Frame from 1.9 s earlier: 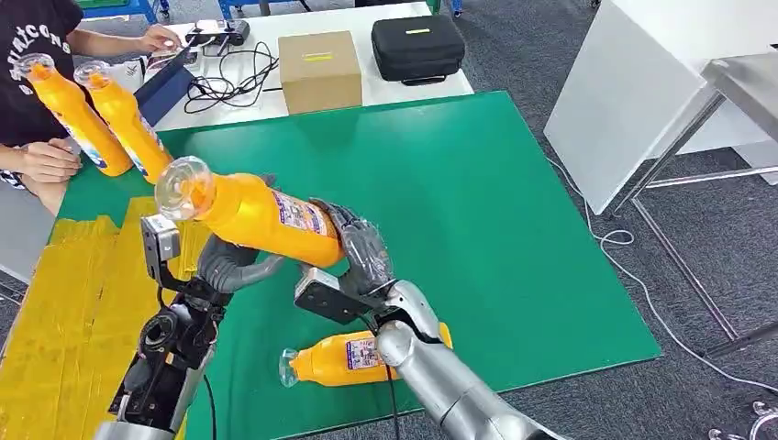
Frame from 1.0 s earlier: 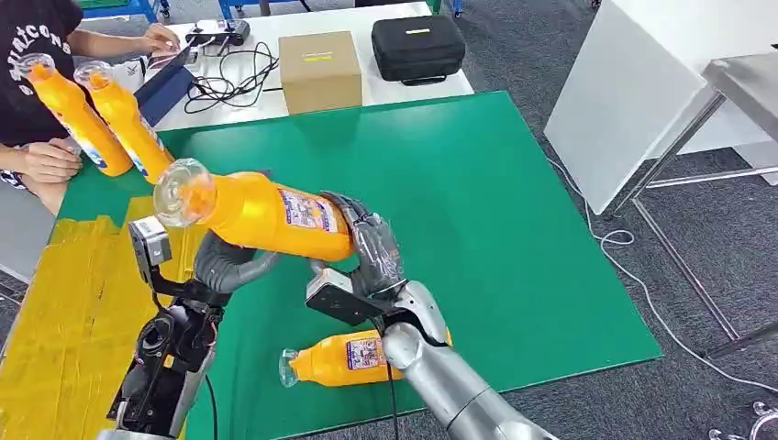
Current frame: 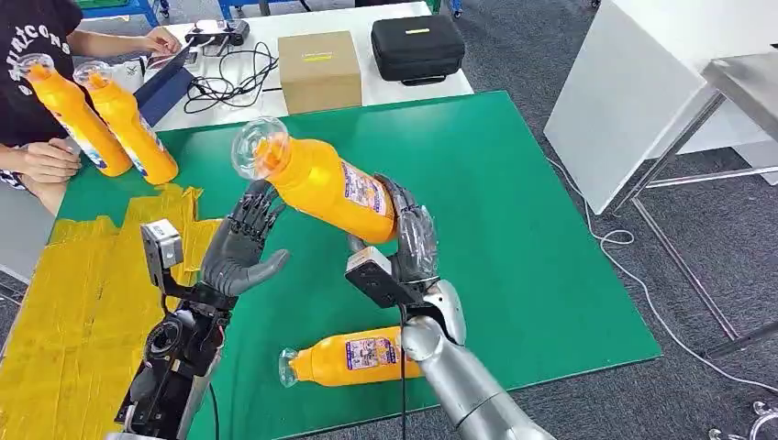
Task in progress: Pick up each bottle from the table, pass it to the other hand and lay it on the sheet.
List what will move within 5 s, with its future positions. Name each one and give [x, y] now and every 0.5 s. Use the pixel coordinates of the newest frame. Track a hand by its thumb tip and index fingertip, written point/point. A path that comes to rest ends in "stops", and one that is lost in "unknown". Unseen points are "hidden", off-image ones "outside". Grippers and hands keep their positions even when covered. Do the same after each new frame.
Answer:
orange detergent bottle: [321, 185] [299, 200] [274, 212] [252, 211] [249, 209] [236, 203] [182, 188] [118, 201] [122, 239] [136, 265] [151, 270]
left robot hand: [286, 254]/[275, 177] [290, 244]/[271, 151] [291, 235]/[266, 128] [283, 233]/[263, 128] [282, 232]/[274, 152] [270, 223]/[249, 162] [227, 199]/[193, 145] [170, 222]/[165, 156] [164, 259]/[170, 213] [170, 282]/[184, 244] [197, 243]/[186, 184]
right robot hand: [353, 239]/[376, 177] [335, 254]/[351, 192] [314, 265]/[324, 203] [302, 263]/[311, 198] [301, 263]/[308, 197] [301, 264]/[309, 196] [320, 266]/[340, 183] [381, 261]/[411, 177] [402, 256]/[438, 173] [406, 259]/[439, 177] [391, 295]/[400, 216]
human hand on the right: [168, 52]/[180, 47] [168, 52]/[180, 48] [168, 52]/[180, 49] [159, 54]/[170, 51] [130, 74]/[140, 70] [135, 79]/[145, 72] [144, 63]/[155, 48] [152, 50]/[164, 46] [164, 53]/[181, 47] [169, 55]/[182, 46] [170, 55]/[184, 47]

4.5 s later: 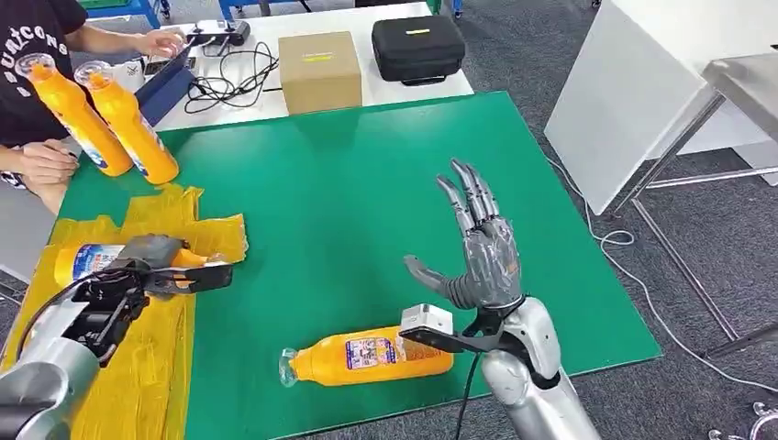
orange detergent bottle: [136, 265] [151, 270] [163, 273] [162, 273] [147, 265] [105, 215] [63, 166] [44, 147] [40, 148] [39, 148] [41, 139]
orange detergent bottle: [368, 357] [368, 357] [368, 357] [368, 357] [370, 354] [377, 339] [384, 324] [398, 286] [416, 231] [424, 204] [396, 186]
left robot hand: [170, 282]/[184, 244] [197, 243]/[186, 184] [205, 204]/[167, 123] [175, 210]/[113, 122] [188, 228]/[126, 145] [193, 242]/[133, 162] [199, 257]/[140, 178] [208, 263]/[154, 185] [221, 265]/[174, 185] [247, 260]/[219, 171] [292, 266]/[275, 169]
right robot hand: [406, 259]/[439, 177] [391, 295]/[400, 216] [372, 339]/[354, 262] [369, 375]/[335, 298] [383, 383]/[349, 313] [393, 368]/[369, 306] [403, 353]/[388, 298] [414, 319]/[414, 267] [424, 273]/[444, 220] [415, 253]/[452, 199] [388, 240]/[425, 184]
human hand on the left: [66, 145]/[75, 158] [66, 145]/[75, 159] [66, 146]/[76, 159] [56, 183]/[59, 208] [64, 250]/[55, 287] [62, 221]/[63, 251] [60, 193]/[70, 215] [58, 181]/[72, 200] [55, 181]/[70, 199] [55, 181]/[69, 199] [56, 177]/[68, 193]

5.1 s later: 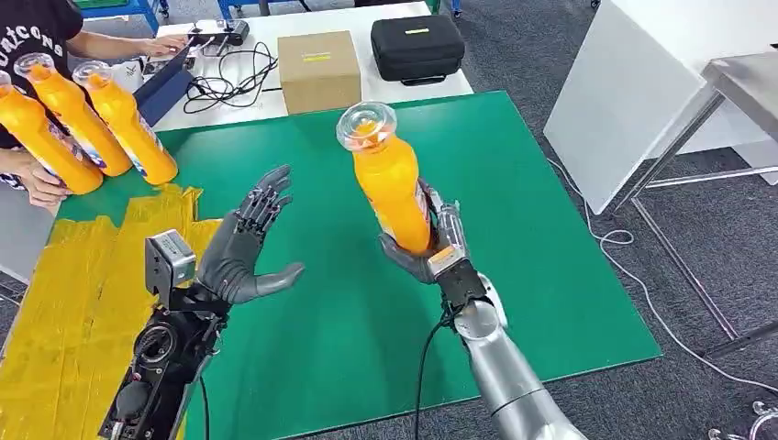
orange detergent bottle: [389, 182] [313, 200] [263, 218] [255, 224] [254, 223] [241, 216] [188, 205] [168, 224] [162, 225] [160, 228] [174, 248]
left robot hand: [301, 267]/[287, 169] [303, 255]/[287, 152] [300, 254]/[285, 150] [296, 256]/[281, 173] [293, 254]/[278, 196] [279, 242]/[263, 192] [225, 225]/[212, 183] [182, 249]/[192, 191] [180, 249]/[194, 192] [179, 250]/[190, 201] [190, 257]/[199, 213]
right robot hand: [382, 237]/[418, 181] [322, 257]/[342, 190] [287, 278]/[295, 204] [280, 282]/[284, 209] [280, 286]/[279, 204] [289, 292]/[283, 202] [330, 298]/[325, 214] [378, 273]/[393, 187] [397, 261]/[424, 174] stops
human hand on the left: [56, 176]/[68, 191] [47, 167]/[58, 185] [38, 161]/[48, 180] stops

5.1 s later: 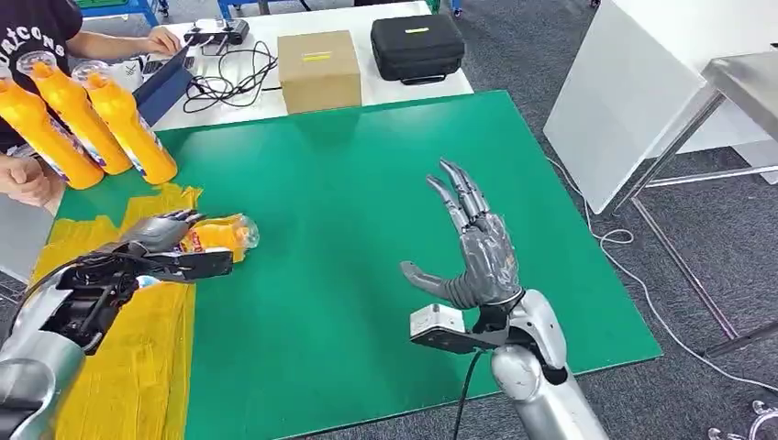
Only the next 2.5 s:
orange detergent bottle: [176, 252] [185, 264] [182, 260] [190, 269] [189, 266] [186, 264]
left robot hand: [192, 259]/[201, 215] [198, 260]/[205, 220] [194, 243]/[201, 194] [193, 233]/[194, 174] [189, 230]/[193, 148] [202, 292]/[198, 192]
right robot hand: [401, 265]/[427, 177] [401, 270]/[428, 182] [406, 266]/[435, 180] [410, 267]/[443, 179] [426, 280]/[484, 191] [450, 308]/[514, 220]
human hand on the left: [33, 164]/[44, 184] [33, 164]/[44, 184] [33, 164]/[44, 184] [33, 164]/[44, 184] [42, 173]/[49, 191] [79, 210]/[72, 222]

